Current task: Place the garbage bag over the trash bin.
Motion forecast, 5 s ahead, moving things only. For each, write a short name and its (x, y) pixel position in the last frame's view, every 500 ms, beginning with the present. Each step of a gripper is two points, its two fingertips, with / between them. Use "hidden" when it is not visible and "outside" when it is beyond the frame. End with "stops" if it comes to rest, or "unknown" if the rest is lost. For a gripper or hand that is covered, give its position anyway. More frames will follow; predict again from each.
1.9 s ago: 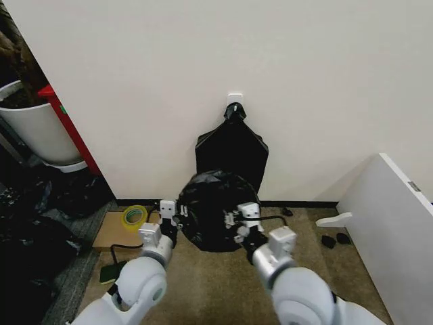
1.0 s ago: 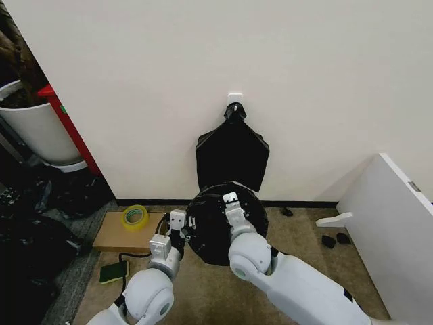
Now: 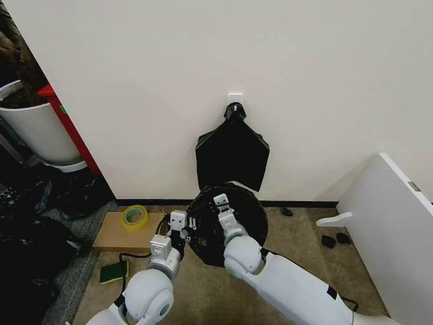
black garbage bag: (227, 225) (228, 226) (229, 227) (227, 225) (225, 222) (227, 223) (224, 220) (215, 224) (205, 232) (209, 235) (210, 236)
pale green trash bin: (227, 225) (228, 226) (229, 227) (227, 225) (225, 223) (226, 223) (223, 221) (215, 219) (206, 219) (210, 219) (212, 221)
robot's left gripper: (193, 208)/(193, 208) (197, 209)/(197, 209) (196, 209)/(196, 209) (195, 207)/(195, 208) (191, 204)/(191, 204) (192, 204)/(192, 204) (190, 203)/(190, 203) (180, 202)/(180, 202) (178, 209)/(178, 209) (182, 209)/(182, 209) (187, 210)/(187, 210)
robot's right gripper: (217, 192)/(217, 192) (230, 196)/(230, 196) (226, 223)/(226, 223) (235, 222)/(235, 222) (227, 225)/(227, 225) (232, 229)/(232, 229) (224, 216)/(224, 216) (209, 199)/(199, 207) (232, 179)/(209, 202) (245, 189)/(231, 216) (245, 187)/(230, 212)

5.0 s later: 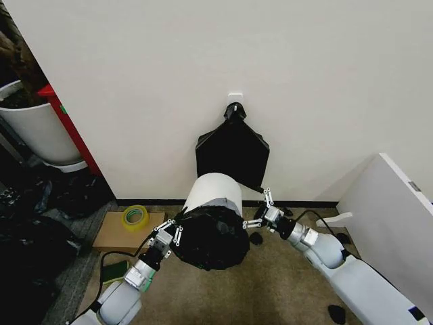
black garbage bag: (210, 236) (203, 229) (195, 221) (188, 214) (179, 205) (182, 202) (183, 201) (185, 204) (196, 229) (202, 248) (204, 245)
pale green trash bin: (212, 221) (204, 220) (197, 219) (189, 217) (182, 209) (185, 206) (187, 205) (187, 207) (196, 232) (203, 250) (204, 249)
robot's left gripper: (187, 210)/(187, 210) (183, 208)/(183, 208) (169, 225)/(169, 225) (155, 226)/(155, 226) (150, 222)/(150, 222) (154, 222)/(154, 222) (157, 220)/(157, 220) (156, 221)/(156, 221) (165, 235)/(165, 235) (173, 253)/(174, 252) (163, 244)/(177, 239)
robot's right gripper: (245, 187)/(230, 212) (252, 176)/(235, 198) (244, 173)/(222, 195) (246, 178)/(221, 198) (246, 199)/(225, 218) (233, 202)/(213, 223) (245, 197)/(225, 216) (247, 200)/(228, 222) (261, 170)/(235, 186) (255, 172)/(228, 188) (254, 172)/(227, 188)

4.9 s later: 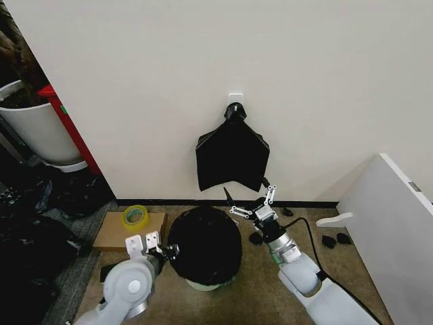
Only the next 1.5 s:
robot's left gripper: (166, 250)/(178, 246) (137, 203)/(165, 199) (146, 176)/(175, 180) (152, 191)/(179, 192)
robot's right gripper: (254, 172)/(227, 189) (264, 169)/(236, 182) (301, 178)/(271, 180) (303, 180)/(271, 182)

